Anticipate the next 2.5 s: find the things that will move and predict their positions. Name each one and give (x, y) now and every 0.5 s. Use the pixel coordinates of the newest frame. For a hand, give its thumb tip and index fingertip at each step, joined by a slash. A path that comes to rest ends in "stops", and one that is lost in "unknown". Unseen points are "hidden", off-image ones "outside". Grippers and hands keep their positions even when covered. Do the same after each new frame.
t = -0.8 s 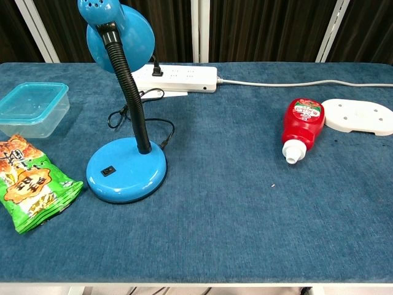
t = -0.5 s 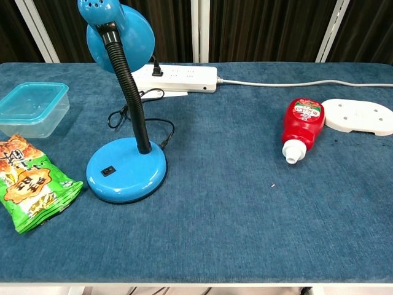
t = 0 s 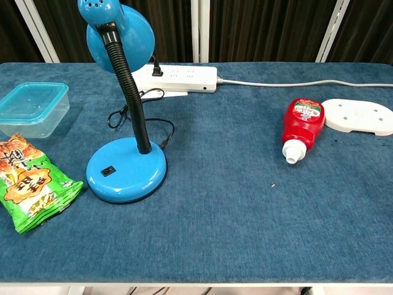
robot hand: outside (14, 197)/(60, 132) (41, 205)/(86, 147) (63, 212)/(107, 163) (65, 216)/(110, 169) (63, 218)/(107, 173)

